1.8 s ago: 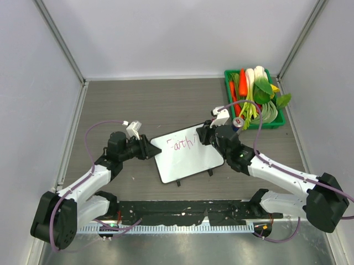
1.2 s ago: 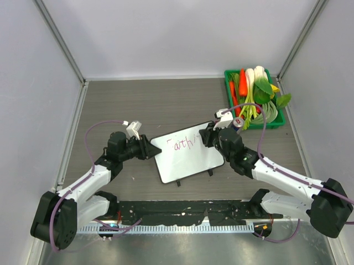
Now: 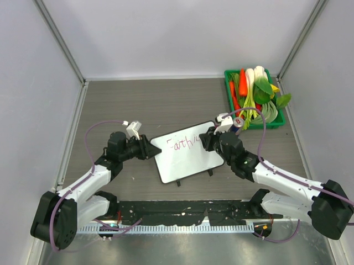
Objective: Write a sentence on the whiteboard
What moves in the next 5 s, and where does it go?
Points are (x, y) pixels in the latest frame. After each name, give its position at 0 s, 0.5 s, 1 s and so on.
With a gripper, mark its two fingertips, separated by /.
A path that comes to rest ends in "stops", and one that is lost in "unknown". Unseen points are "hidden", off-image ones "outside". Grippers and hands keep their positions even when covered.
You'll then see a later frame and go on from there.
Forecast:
white marker with magenta ink: (207, 133) (207, 132) (207, 130) (207, 130) (209, 132) (211, 132) (211, 128) (211, 127) (213, 130) (214, 127) (214, 125)
robot's right gripper: (201, 135)/(204, 134) (201, 135)/(203, 134) (201, 131)/(204, 131) (202, 131)/(205, 131) (204, 134)/(206, 134) (206, 133)/(208, 133) (205, 131)/(208, 131) (206, 128)/(209, 127) (209, 131)/(211, 131) (209, 129)/(211, 129) (209, 126)/(212, 126)

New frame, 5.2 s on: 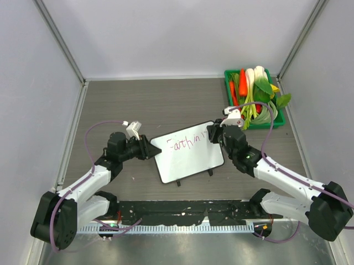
white marker with magenta ink: (214, 125) (214, 130) (215, 133) (217, 129) (217, 125) (216, 126) (217, 128) (217, 127) (217, 124) stops
robot's right gripper: (209, 127)/(212, 127) (209, 132)/(211, 131) (207, 137)/(210, 137) (211, 129)/(214, 129) (212, 126)/(214, 126) (210, 126)/(212, 126) (211, 130)/(213, 130) (212, 128)/(214, 128) (211, 126)/(213, 126) stops

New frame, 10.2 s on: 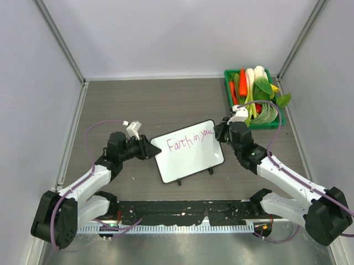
white marker with magenta ink: (221, 125) (221, 122) (222, 121) (225, 122) (227, 125) (227, 132) (226, 134) (225, 134) (223, 134) (210, 136) (192, 143)
robot's right gripper: (216, 127)/(218, 127) (217, 123)/(219, 124) (217, 123)/(220, 123) (220, 125)/(222, 125) (222, 122)/(225, 123) (221, 132)/(223, 132) (221, 135)/(223, 135) (219, 136)/(221, 136) (218, 136)/(221, 136) (204, 137)/(206, 137) (183, 145)/(185, 144)

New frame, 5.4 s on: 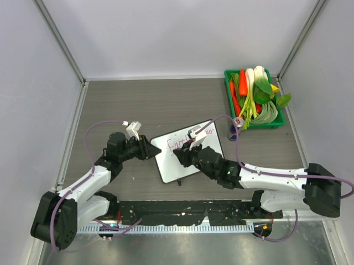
white marker with magenta ink: (180, 149) (180, 150) (180, 151) (180, 153) (180, 154) (182, 155) (182, 156) (181, 153) (181, 151) stops
robot's right gripper: (175, 150)/(177, 149) (175, 152)/(177, 151) (176, 153)/(178, 152) (175, 154)/(177, 153) (175, 155)/(177, 154) (177, 156)/(180, 155) (177, 158)/(180, 157) (174, 157)/(176, 156) (179, 148)/(181, 148) (178, 150)/(181, 149) (177, 152)/(179, 151)

